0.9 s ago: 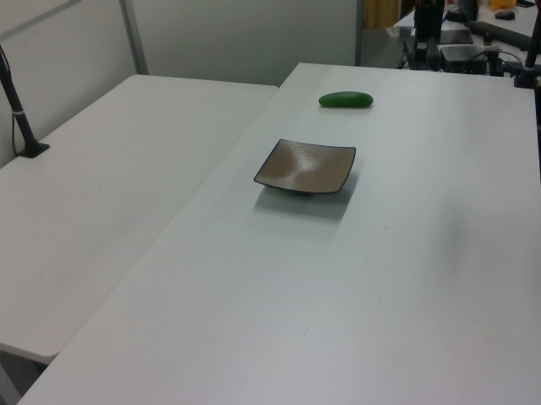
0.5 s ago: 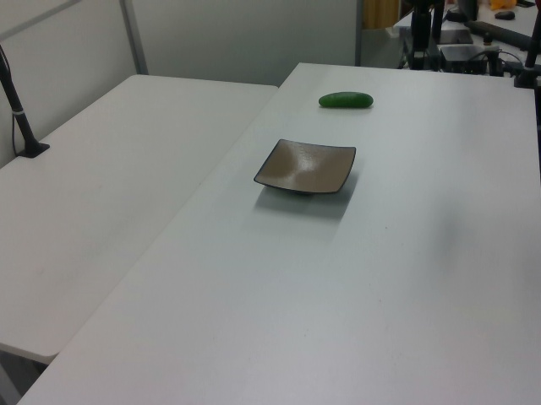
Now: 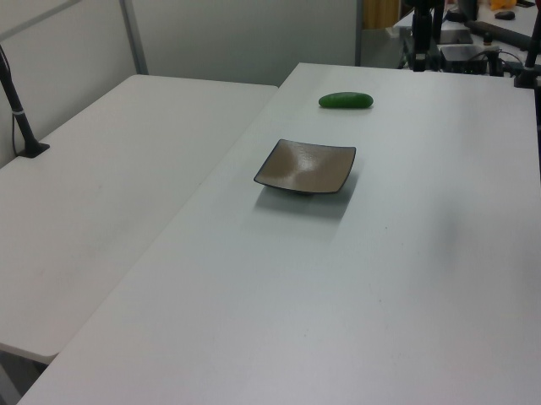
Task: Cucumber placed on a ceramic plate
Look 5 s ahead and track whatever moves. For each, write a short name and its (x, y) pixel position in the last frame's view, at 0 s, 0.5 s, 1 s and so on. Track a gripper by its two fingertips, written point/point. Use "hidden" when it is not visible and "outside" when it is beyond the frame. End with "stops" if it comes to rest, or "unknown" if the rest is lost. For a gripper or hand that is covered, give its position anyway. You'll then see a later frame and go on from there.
green cucumber: (346, 100) (346, 100) (346, 100) (346, 100) (346, 100) (346, 100) (346, 100) (345, 97) (345, 92) (344, 71) (337, 57)
gripper: (418, 59)/(419, 72) (424, 53)/(438, 63) (398, 49)/(403, 63) (375, 44)/(370, 61) (369, 63)/(360, 80) (368, 80)/(356, 98) (364, 86)/(352, 103) (360, 92)/(353, 101) (360, 92)/(353, 99) (361, 67)/(355, 74) (356, 48)/(350, 55)

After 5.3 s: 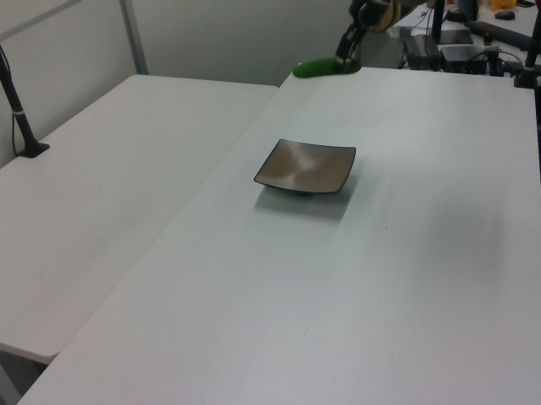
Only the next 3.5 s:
green cucumber: (327, 68) (302, 121) (294, 149) (295, 161) (302, 166) (306, 168) stops
gripper: (343, 63)/(338, 70) (317, 116)/(311, 123) (307, 150)/(301, 158) (310, 157)/(305, 165) (314, 153)/(305, 167) (326, 128)/(314, 143) (393, 60)/(383, 73) (431, 48)/(419, 59)

